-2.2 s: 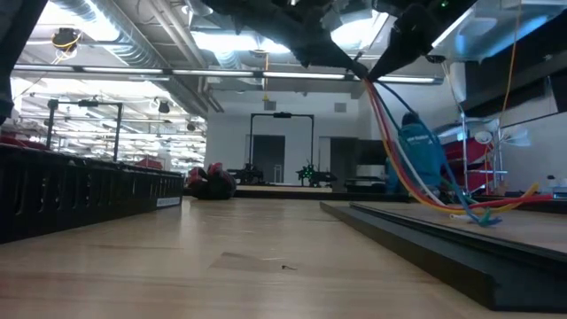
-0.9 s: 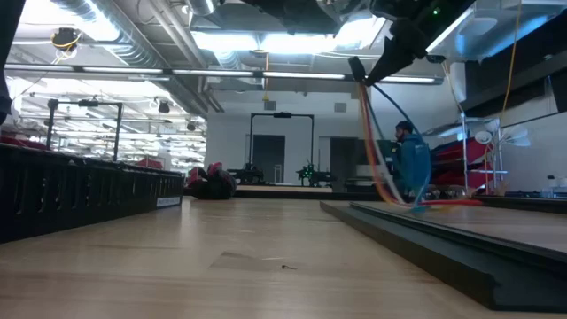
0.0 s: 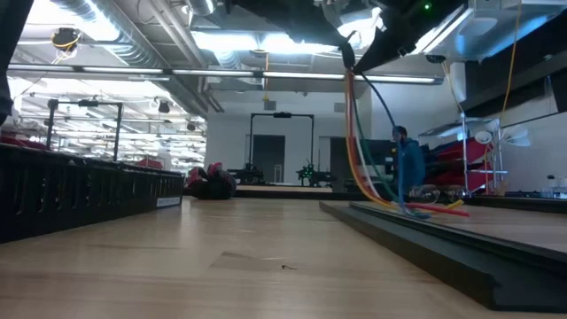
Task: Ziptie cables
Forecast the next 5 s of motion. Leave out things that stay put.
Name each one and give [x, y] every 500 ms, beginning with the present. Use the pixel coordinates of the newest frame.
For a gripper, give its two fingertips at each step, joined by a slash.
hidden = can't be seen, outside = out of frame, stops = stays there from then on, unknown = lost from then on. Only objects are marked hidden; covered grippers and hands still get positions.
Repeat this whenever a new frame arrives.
multicolored cable bundle: [378, 151] [377, 149] [376, 149] [370, 149] [380, 158] [383, 166] [385, 175] [388, 183] [388, 186] [377, 179] [376, 175]
black zip tie: [352, 55] [347, 52] [347, 54] [347, 64] [358, 96] [361, 115] [364, 135] [368, 154] [370, 158] [358, 147] [371, 138]
robot's left gripper: [346, 43]/[346, 43] [342, 49]/[342, 49] [346, 47]/[346, 47] [351, 73]/[351, 73] [360, 111]/[360, 111] [367, 158]/[367, 158] [366, 153]/[366, 153] [367, 152]/[367, 152] [370, 149]/[370, 149] [361, 144]/[361, 144] [367, 142]/[367, 142]
robot's right gripper: [354, 70]/[354, 70] [350, 64]/[350, 64] [350, 61]/[350, 61] [348, 61]/[348, 61] [361, 95]/[362, 95] [373, 108]/[375, 112] [382, 143]/[394, 153] [358, 139]/[375, 161] [356, 156]/[367, 169] [357, 146]/[359, 149] [371, 127]/[388, 150]

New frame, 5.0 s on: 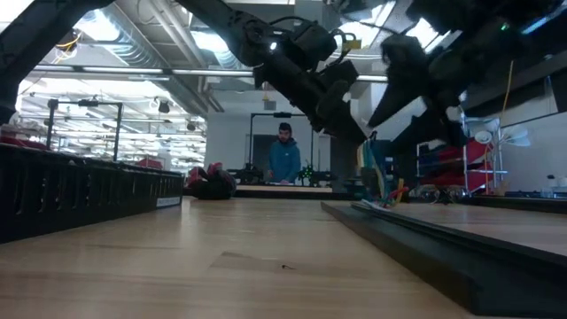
multicolored cable bundle: [376, 175] [381, 169] [384, 168] [384, 168] [381, 169] [378, 167] [376, 166] [372, 162] [368, 159] [367, 158] [385, 174]
black zip tie: [371, 138] [380, 128] [384, 125] [384, 121] [388, 90] [387, 88] [387, 85] [383, 81] [378, 76] [374, 77] [364, 86]
robot's left gripper: [367, 142]/[367, 142] [376, 133]/[376, 133] [379, 130]/[379, 130] [379, 130]/[379, 130] [375, 128]/[376, 127] [378, 89]/[383, 81] [388, 91]/[392, 86] [383, 82]/[383, 82] [379, 79]/[379, 79] [380, 77]/[380, 77] [363, 71]/[363, 71]
robot's right gripper: [371, 127]/[388, 150] [387, 100]/[395, 114] [385, 99]/[384, 113] [379, 107]/[378, 119] [380, 111]/[380, 111] [377, 111]/[377, 111] [376, 108]/[376, 108] [381, 107]/[381, 112] [367, 99]/[376, 110] [359, 117]/[361, 119] [357, 154]/[358, 155]

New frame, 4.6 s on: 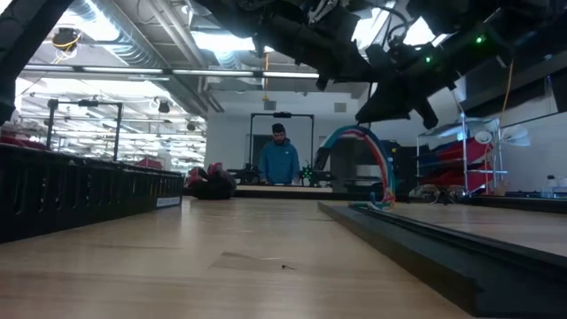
multicolored cable bundle: [367, 159] [390, 177] [377, 199] [377, 199] [379, 200] [385, 201] [390, 193] [338, 162] [280, 129] [237, 115] [207, 107]
black zip tie: [374, 77] [361, 89] [347, 182] [347, 182] [347, 182] [347, 182] [346, 167] [281, 83] [229, 33] [216, 15] [212, 8]
black plastic channel cover: [450, 251] [446, 250] [441, 250] [441, 250] [424, 250] [339, 250] [269, 250] [268, 250] [238, 253] [169, 251] [137, 248]
robot's left gripper: [378, 73]/[378, 73] [364, 70]/[364, 70] [330, 70]/[334, 63] [314, 118]/[322, 105] [328, 184]/[346, 177] [328, 211]/[338, 209] [346, 162]/[346, 162] [279, 86]/[279, 86] outside outside outside
robot's right gripper: [358, 122]/[359, 123] [356, 153]/[358, 154] [352, 136]/[362, 138] [398, 119]/[398, 121] [412, 147]/[406, 147] [407, 148]/[401, 148] [407, 147]/[401, 147] [404, 110]/[399, 118] [371, 132]/[369, 141] [328, 174]/[333, 181] [284, 172]/[289, 176]

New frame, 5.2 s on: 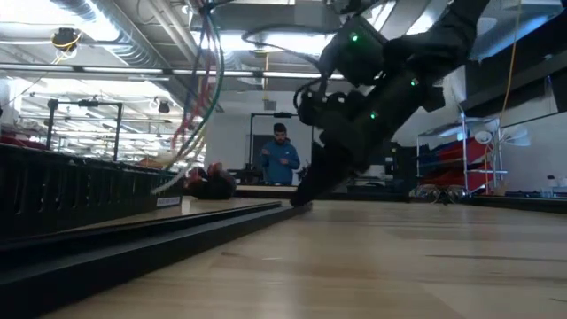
multicolored cable bundle: [197, 102] [198, 105] [195, 94] [181, 78] [175, 72] [177, 74] [175, 77] [172, 79] [173, 80] [176, 81] [180, 91]
black plastic channel cover: [137, 248] [291, 218] [376, 210] stops
black slotted cable tray: [84, 191] [84, 191] [84, 191] [84, 191] [78, 190] [68, 190] [64, 190] [63, 189] [56, 188] [46, 188] [44, 188]
robot's right gripper: [293, 202]/[295, 202] [409, 205]/[409, 204] [328, 125]/[330, 128] [233, 95]/[247, 116] [159, 145]/[188, 164] [165, 192]/[184, 199] [162, 177]/[165, 180] [143, 134]/[163, 163] [69, 138]/[98, 173] [71, 163]/[72, 164] [219, 118]/[219, 118]

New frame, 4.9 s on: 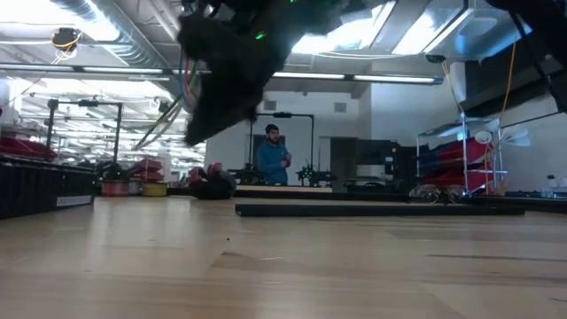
multicolored cable bundle: [179, 84] [186, 120] [164, 165] [151, 192] stops
black zip tie: hidden [170, 19] [173, 124] [175, 186] [175, 186] [175, 186] [173, 187] [172, 187] hidden hidden hidden
black slotted cable tray: [44, 188] [44, 188] [44, 188] [44, 188] [44, 188] [57, 190] [129, 148] [211, 149] [235, 189] [239, 197] [239, 197]
robot's left gripper: outside [184, 14]/[184, 14] [179, 82]/[185, 78] [92, 90]/[109, 78] [33, 146]/[50, 142] [32, 206]/[45, 206] [84, 156]/[83, 155] [225, 160]/[225, 160] [272, 177]/[272, 176] [264, 131]/[265, 113] [171, 108]/[173, 106]
robot's right gripper: [189, 139]/[189, 139] [258, 10]/[258, 10] [277, 13]/[277, 13] [280, 39]/[280, 39] [272, 45]/[272, 45] [272, 45]/[272, 45] [310, 7]/[310, 7] outside [429, 30]/[429, 30] [400, 25]/[395, 27] [352, 60]/[353, 66]

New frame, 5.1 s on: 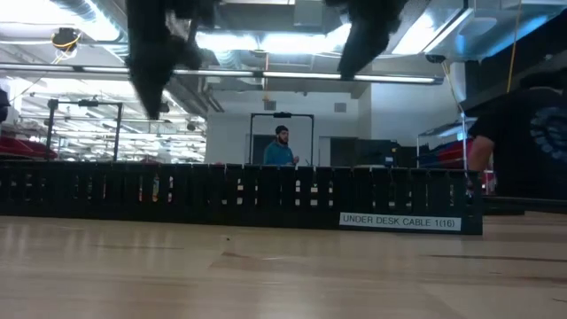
multicolored cable bundle: [151, 192] [151, 192] [151, 192] [154, 192] [171, 190] [246, 176] [290, 186] [297, 191] [297, 191] [291, 170] [291, 157]
black zip tie: hidden hidden hidden hidden hidden hidden hidden hidden hidden [253, 144] [266, 119]
black plastic channel cover: [379, 210] [379, 210] [379, 210] [379, 210] [378, 210] [373, 209] hidden hidden hidden [379, 210] [421, 210]
black slotted cable tray: [239, 197] [239, 197] [239, 197] [239, 197] [241, 197] [251, 197] [258, 198] stops
robot's left gripper: [154, 121]/[156, 121] [147, 165]/[145, 167] [177, 174]/[166, 174] [169, 205]/[162, 207] [200, 180]/[200, 180] [268, 123]/[268, 123] [288, 45]/[288, 44] [258, 116]/[259, 114] [252, 205]/[249, 207] [252, 153]/[251, 153] [254, 132]/[255, 131]
robot's right gripper: [340, 74]/[343, 81] [322, 108]/[329, 122] [332, 113]/[335, 122] [339, 116]/[341, 126] [338, 115]/[341, 125] [327, 112]/[332, 120] [326, 76]/[333, 86] [347, 37]/[353, 53] [337, 81]/[345, 94] [337, 74]/[345, 87] [290, 123]/[305, 138]

